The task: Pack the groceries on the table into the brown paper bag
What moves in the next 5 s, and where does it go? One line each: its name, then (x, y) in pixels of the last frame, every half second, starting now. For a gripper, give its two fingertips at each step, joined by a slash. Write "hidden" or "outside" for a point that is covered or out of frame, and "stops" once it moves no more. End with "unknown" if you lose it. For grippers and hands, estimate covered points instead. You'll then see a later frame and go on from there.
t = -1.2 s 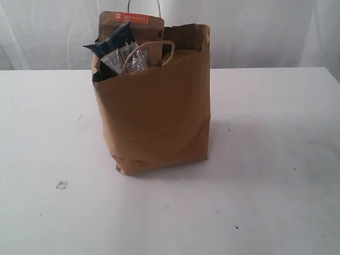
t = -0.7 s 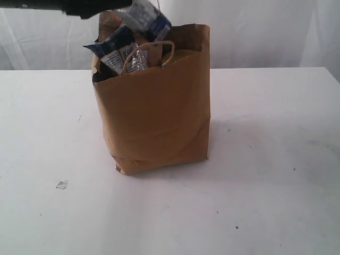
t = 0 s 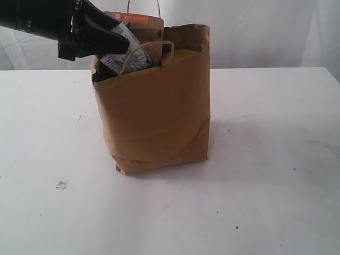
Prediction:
robot's left gripper: (124, 3)/(136, 19) (125, 6)/(142, 20) outside outside outside outside outside outside outside outside outside

